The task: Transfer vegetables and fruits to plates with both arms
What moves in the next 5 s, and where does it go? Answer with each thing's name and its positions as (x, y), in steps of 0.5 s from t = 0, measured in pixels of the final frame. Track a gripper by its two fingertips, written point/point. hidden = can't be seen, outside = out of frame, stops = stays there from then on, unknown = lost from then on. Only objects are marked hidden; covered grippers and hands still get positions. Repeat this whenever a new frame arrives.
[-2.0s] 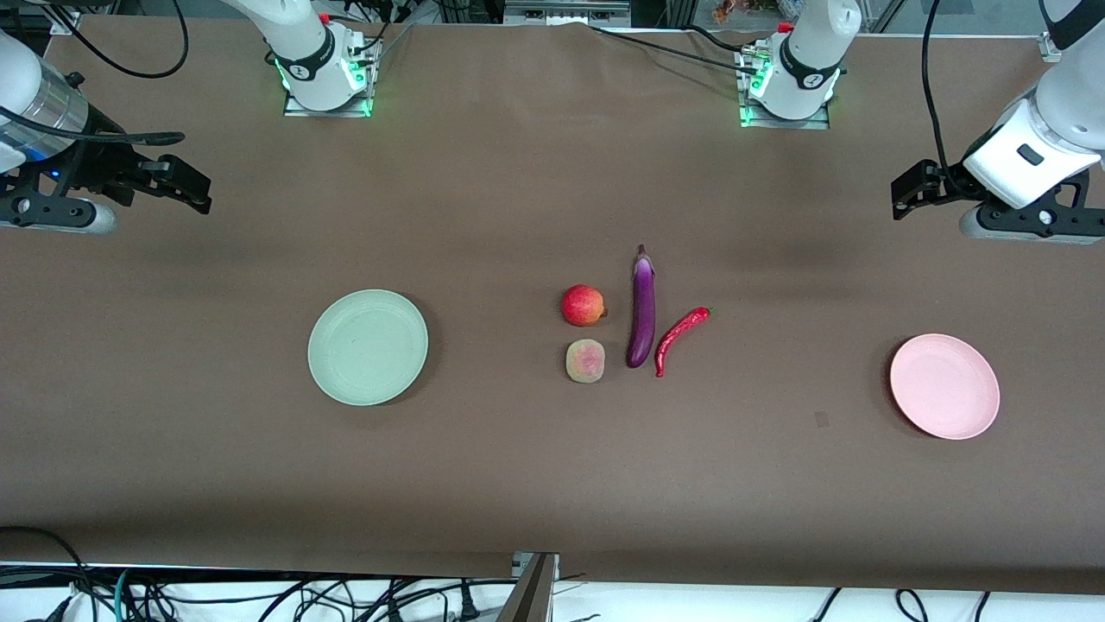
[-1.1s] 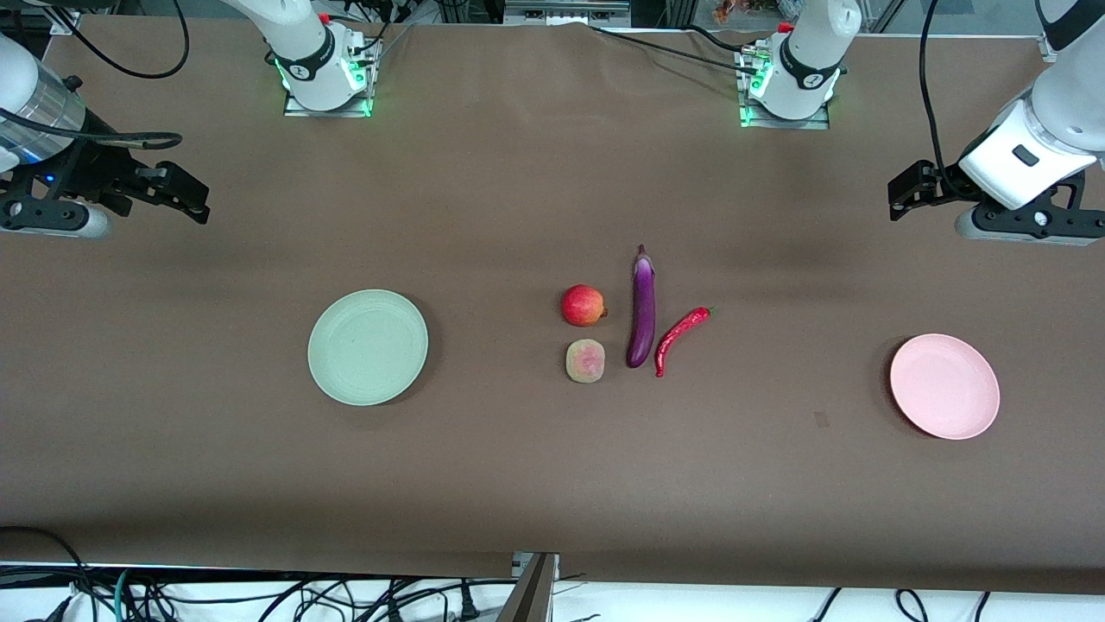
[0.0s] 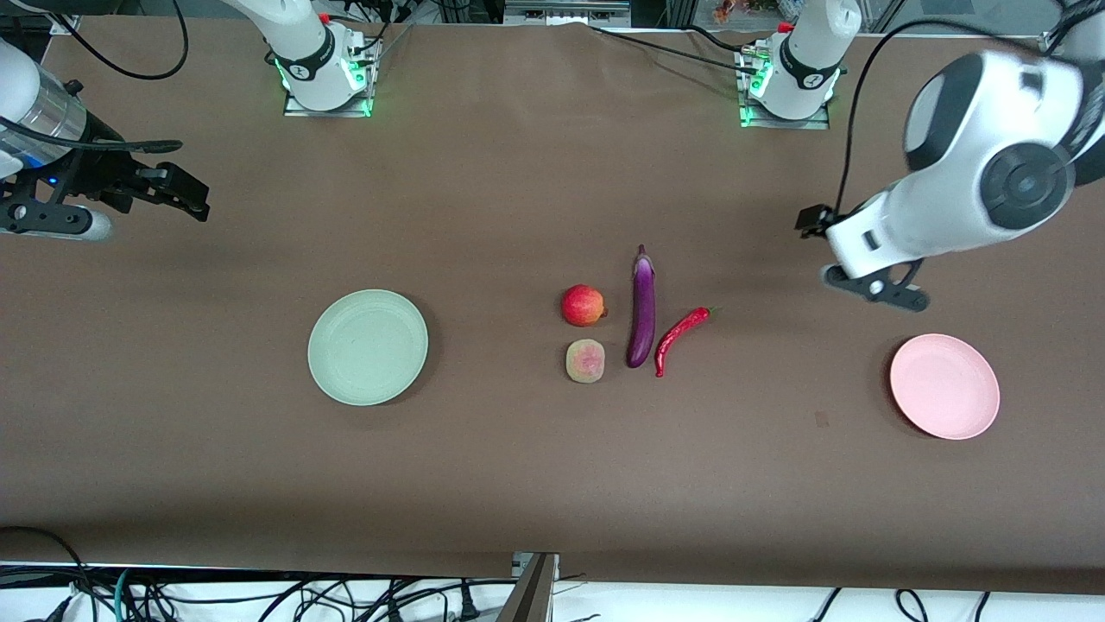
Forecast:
red chili pepper: (679, 337) (679, 337) (679, 337) (679, 337) (694, 339) (760, 347) (859, 362) (918, 376) (929, 368) stops
robot's left gripper: (802, 234)/(858, 252) (710, 285)/(753, 312) (678, 299)/(710, 332) (672, 312)/(702, 345) (682, 325)/(692, 337) (750, 323)/(757, 330) (871, 340)/(878, 349) (934, 361)/(941, 371) (956, 360)/(968, 376) (942, 352)/(961, 401) (893, 315)/(916, 362)
robot's right gripper: (133, 208)/(203, 215) (132, 213)/(202, 220) (156, 223)/(224, 228) (198, 256)/(261, 259) (291, 274)/(350, 273) (442, 312)/(492, 320) (540, 312)/(585, 323) (554, 309)/(597, 319) (561, 306)/(604, 316) (573, 297)/(610, 307) (552, 305)/(590, 315)

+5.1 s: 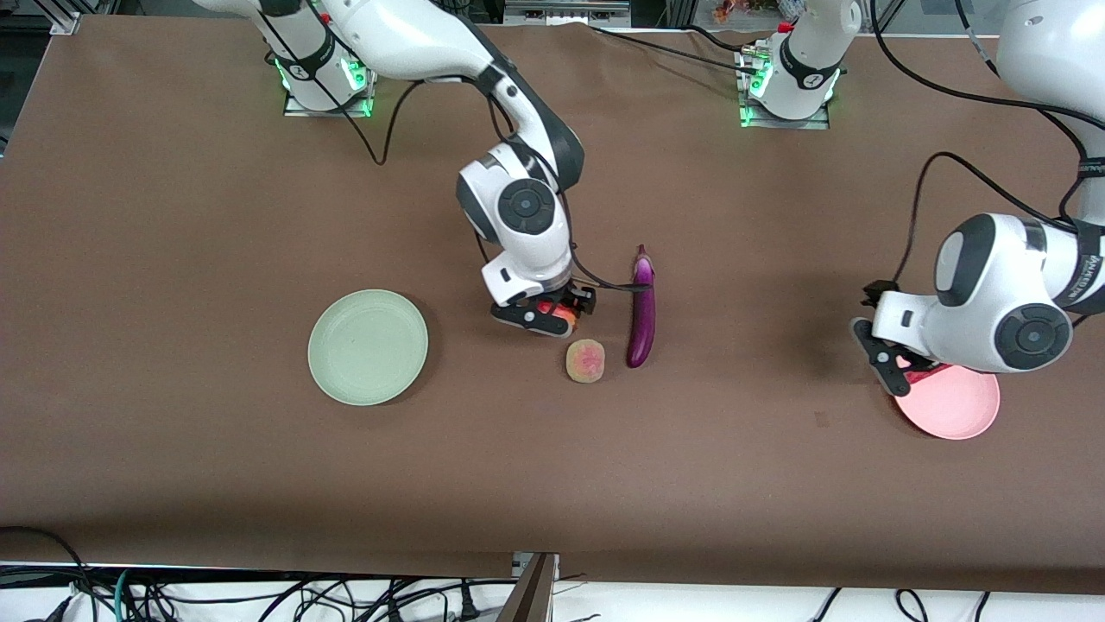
red pomegranate: (559, 313) (456, 318) (359, 346) (340, 354) stops
purple eggplant: (642, 308) (642, 308) (642, 308) (647, 308) (657, 309) (714, 301) (810, 295) (928, 318) (942, 344) (949, 360) (954, 371)
robot's left gripper: (869, 303)/(896, 347) (744, 288)/(783, 318) (634, 294)/(675, 317) (622, 296)/(662, 314) (637, 305)/(663, 318) (702, 291)/(718, 298) (806, 284)/(825, 291) (933, 319)/(952, 328) (950, 351)/(966, 362) (938, 356)/(953, 368) (946, 365)/(966, 381)
robot's right gripper: (537, 302)/(576, 313) (437, 307)/(482, 309) (320, 343)/(362, 341) (316, 354)/(355, 351) (319, 355)/(364, 356) (395, 337)/(443, 347) (513, 349)/(557, 362) (548, 347)/(593, 352) (557, 344)/(602, 348) (558, 348)/(601, 352) (565, 352)/(597, 354)

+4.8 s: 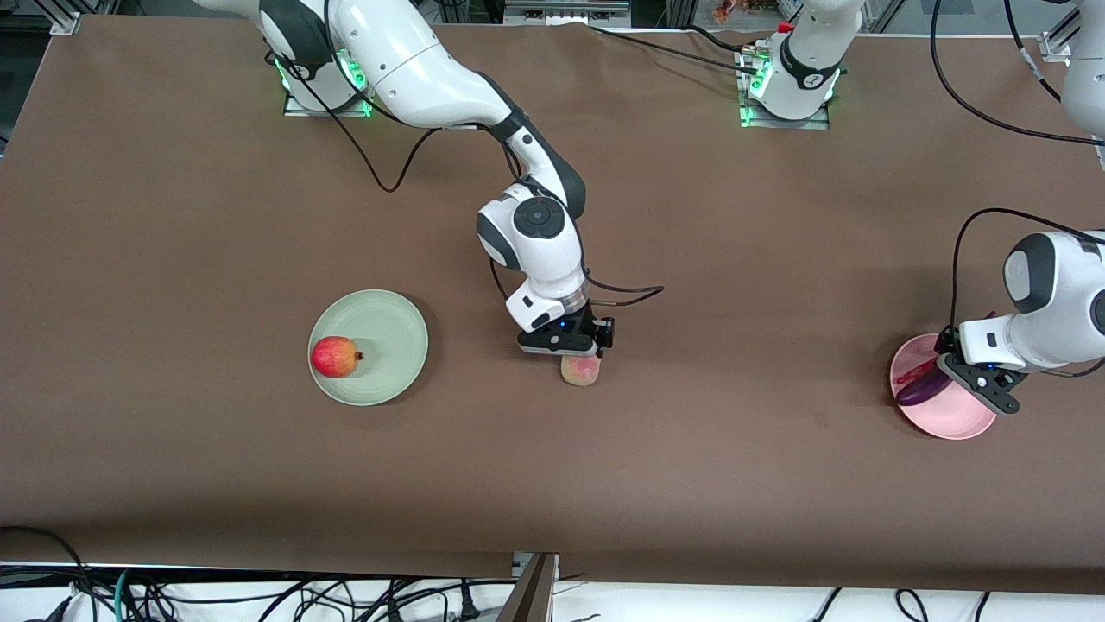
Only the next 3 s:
pale pink peach: (580, 365) (578, 366) (503, 383) (436, 381) (382, 349) (377, 335) (378, 333)
purple eggplant: (948, 363) (962, 382) (957, 375) stops
red chili pepper: (927, 365) (898, 368) stops
robot's left gripper: (939, 362)/(954, 374) (946, 359)/(982, 388) (922, 336)/(965, 375) (869, 312)/(922, 343) (870, 289)/(936, 312) (888, 247)/(960, 247) (910, 233)/(974, 228)
robot's right gripper: (564, 351)/(598, 354) (563, 354)/(595, 356) (507, 369)/(542, 372) (399, 369)/(435, 368) (358, 332)/(392, 329) (355, 330)/(392, 327) (347, 322)/(396, 322)

